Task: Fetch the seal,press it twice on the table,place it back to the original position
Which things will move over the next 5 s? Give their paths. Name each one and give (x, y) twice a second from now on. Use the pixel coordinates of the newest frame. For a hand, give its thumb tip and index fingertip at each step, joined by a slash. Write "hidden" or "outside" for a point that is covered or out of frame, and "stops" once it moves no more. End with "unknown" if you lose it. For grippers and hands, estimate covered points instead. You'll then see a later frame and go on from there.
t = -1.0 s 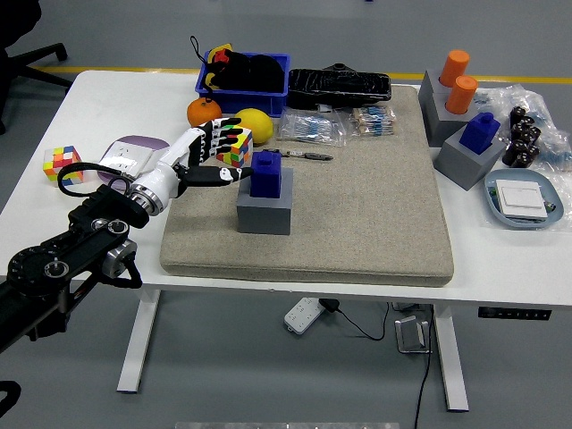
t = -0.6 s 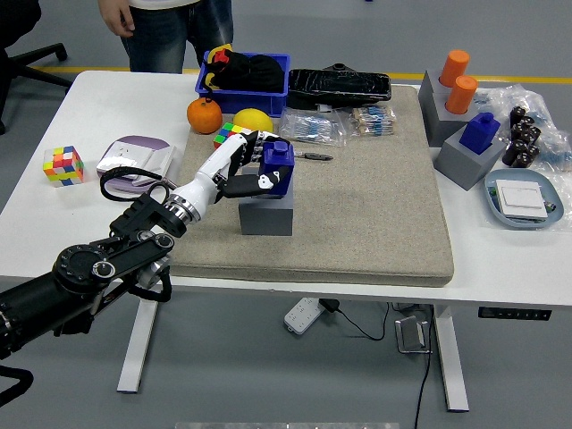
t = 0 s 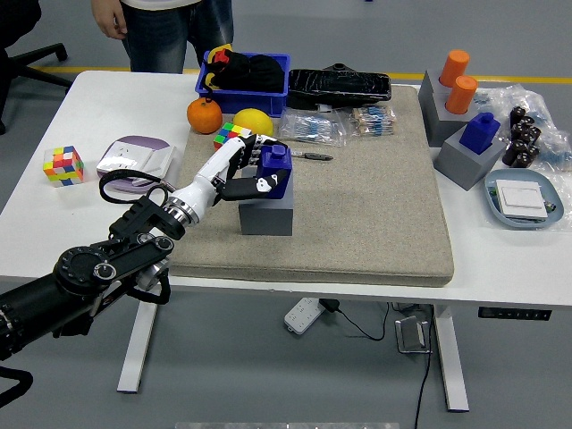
black and white robot hand: (287, 173)/(288, 147) (285, 173)/(286, 148) (282, 174)/(284, 149) (284, 180)/(286, 154) (284, 181)/(286, 156) (287, 193)/(282, 144) (284, 177)/(265, 120) (214, 139)/(186, 98) (141, 134)/(105, 104) (112, 141)/(74, 114) (112, 140)/(74, 113)
human hand: (124, 31)/(122, 38) (125, 31)/(122, 38) (124, 30)/(122, 38) (136, 2)/(132, 8) outside outside outside outside outside outside outside

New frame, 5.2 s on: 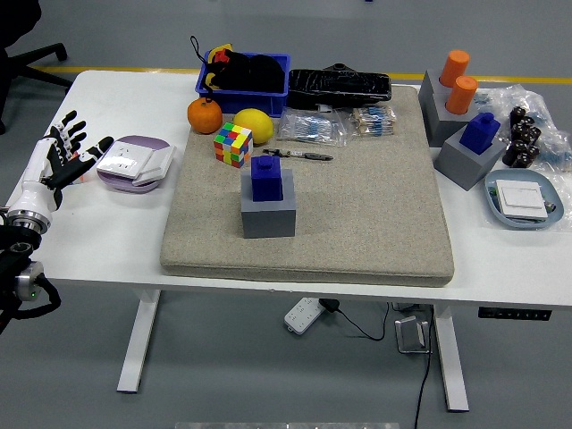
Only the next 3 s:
black and white robot hand: (113, 139)/(75, 113) (111, 132)/(75, 105) (112, 130)/(75, 100) (115, 135)/(76, 98) (120, 145)/(78, 97) (118, 143)/(76, 93) (117, 142)/(74, 91)

